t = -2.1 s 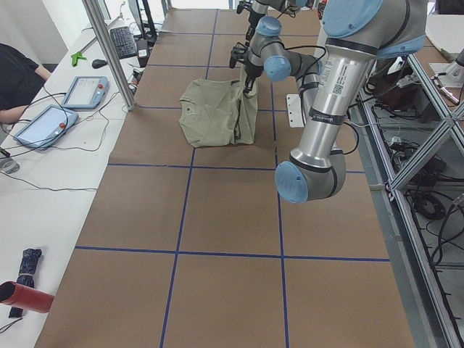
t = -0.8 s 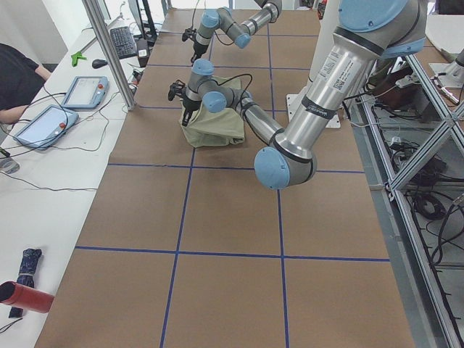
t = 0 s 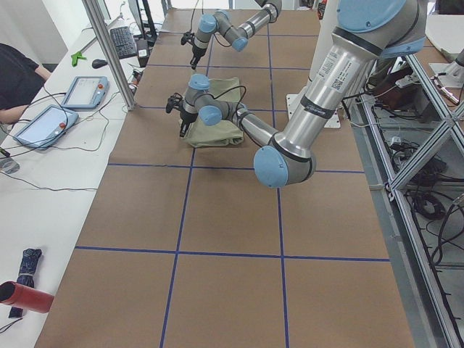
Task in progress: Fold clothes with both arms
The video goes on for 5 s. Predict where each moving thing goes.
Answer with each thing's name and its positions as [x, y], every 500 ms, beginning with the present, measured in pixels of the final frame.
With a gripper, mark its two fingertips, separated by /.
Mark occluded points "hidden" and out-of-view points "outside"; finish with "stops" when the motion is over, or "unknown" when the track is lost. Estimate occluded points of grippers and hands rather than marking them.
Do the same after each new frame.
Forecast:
olive green shirt: [212, 112] [212, 112] [212, 112] [212, 112] [211, 113] [208, 119] [204, 125] [197, 130] [189, 135] [184, 138] [184, 138]
robot's left gripper: [183, 137]/[184, 134] [194, 133]/[199, 120] [223, 133]/[226, 119] [235, 141]/[236, 129] [237, 138]/[237, 136] [230, 145]/[230, 144] [192, 157]/[193, 156] [149, 161]/[149, 160] [137, 161]/[139, 158] [142, 159]/[153, 146] [148, 159]/[158, 145]
robot's right gripper: [194, 70]/[194, 69] [193, 69]/[196, 61] [196, 64]/[199, 55] [197, 64]/[199, 55] [197, 64]/[199, 55] [197, 64]/[199, 55] [197, 64]/[200, 55] [197, 64]/[200, 56] [198, 70]/[201, 61] [188, 90]/[193, 83] [189, 105]/[193, 100]

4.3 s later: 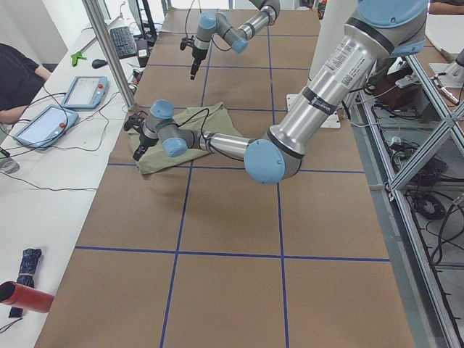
olive green shirt: [184, 138] [184, 138] [184, 138] [184, 138] [184, 138] [185, 138] [185, 138] [200, 124] [215, 109] [217, 108] [219, 107]
robot's left gripper: [139, 160]/[147, 149] [147, 159]/[158, 145] [149, 160]/[159, 146] [150, 160]/[161, 147] [151, 161]/[161, 148] [151, 161]/[161, 148] [151, 162]/[162, 149] [152, 162]/[163, 149] [153, 162]/[163, 149] [155, 161]/[166, 148] [156, 159]/[166, 146]
robot's right gripper: [190, 84]/[194, 77] [189, 102]/[193, 95] [192, 109]/[194, 103] [194, 111]/[197, 106] [196, 112]/[198, 107] [196, 111]/[197, 108] [197, 108]/[197, 107] [213, 95]/[213, 95] [236, 84]/[236, 84] [240, 83]/[241, 80] [238, 93]/[238, 83]

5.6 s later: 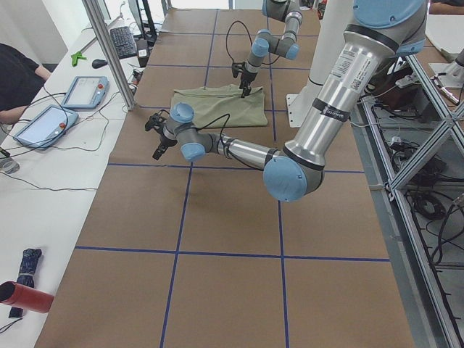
robot's right gripper: [245, 98]/[243, 90] [247, 96]/[246, 89] [249, 95]/[248, 90] [252, 97]/[250, 92] [253, 97]/[251, 92] [251, 94]/[250, 92] [249, 87]/[249, 87] [250, 82]/[250, 81] [251, 84]/[251, 79] [244, 85]/[242, 73] [232, 89]/[230, 77]

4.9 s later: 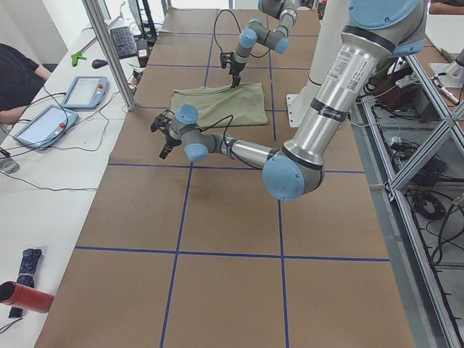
robot's left gripper: [163, 157]/[173, 144] [163, 157]/[173, 143] [163, 157]/[173, 144] [164, 157]/[174, 143] [165, 156]/[174, 143] [165, 154]/[174, 141] [165, 150]/[175, 136] [165, 149]/[176, 136] [165, 149]/[176, 136] [166, 149]/[177, 136] [169, 149]/[180, 136]
robot's right gripper: [233, 88]/[231, 76] [230, 92]/[228, 79] [229, 90]/[227, 78] [225, 82]/[223, 70] [220, 78]/[218, 65] [210, 82]/[208, 70] [206, 88]/[204, 77] [207, 91]/[205, 79] [208, 90]/[206, 77] [204, 80]/[201, 68] [200, 74]/[198, 62]

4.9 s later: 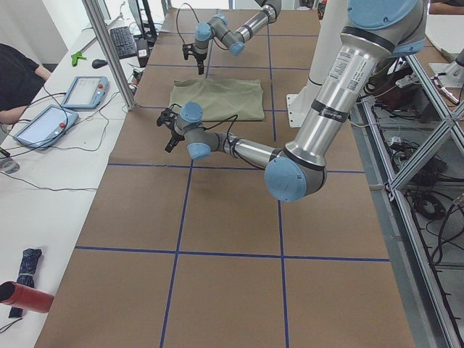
robot's left gripper: [169, 150]/[179, 136] [175, 139]/[184, 124] [207, 118]/[212, 102] [239, 116]/[239, 100] [256, 121]/[253, 109] [260, 122]/[256, 111] [259, 121]/[256, 112] [261, 120]/[258, 110] [262, 120]/[259, 110] [259, 114]/[259, 113] [258, 112]/[258, 111]
robot's right gripper: [200, 75]/[198, 63] [197, 68]/[196, 58] [208, 60]/[210, 54] [222, 58]/[226, 55] [226, 61]/[230, 58] [226, 60]/[230, 58] [226, 60]/[230, 58] [226, 60]/[230, 58] [226, 61]/[230, 58] [230, 69]/[236, 67] [242, 82]/[250, 79]

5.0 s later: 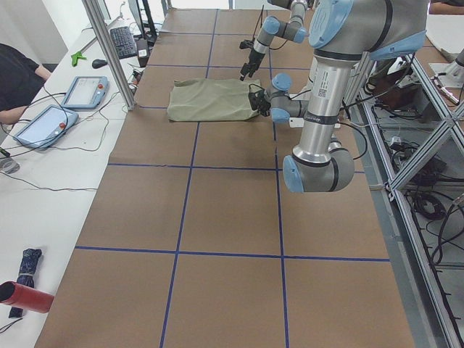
olive green shirt: [215, 100] [215, 100] [215, 100] [215, 100] [215, 100] [214, 99] [218, 99] [230, 100] [235, 101] [233, 103] [231, 104]
robot's left gripper: [258, 112]/[258, 111] [258, 111]/[258, 110] [258, 111]/[258, 110] [258, 111]/[258, 110] [258, 111]/[258, 110] [258, 110]/[258, 110] [261, 100]/[261, 99] [269, 83]/[269, 82] [264, 83]/[264, 82] [240, 95]/[240, 95] [223, 99]/[223, 98]
robot's right gripper: [243, 83]/[251, 80] [249, 87]/[257, 82] [252, 89]/[259, 83] [253, 90]/[259, 85] [252, 92]/[258, 87] [252, 92]/[254, 90] [253, 83]/[253, 83] [265, 64]/[266, 64] [263, 62]/[263, 62] [242, 76]/[243, 76] [229, 83]/[230, 83]

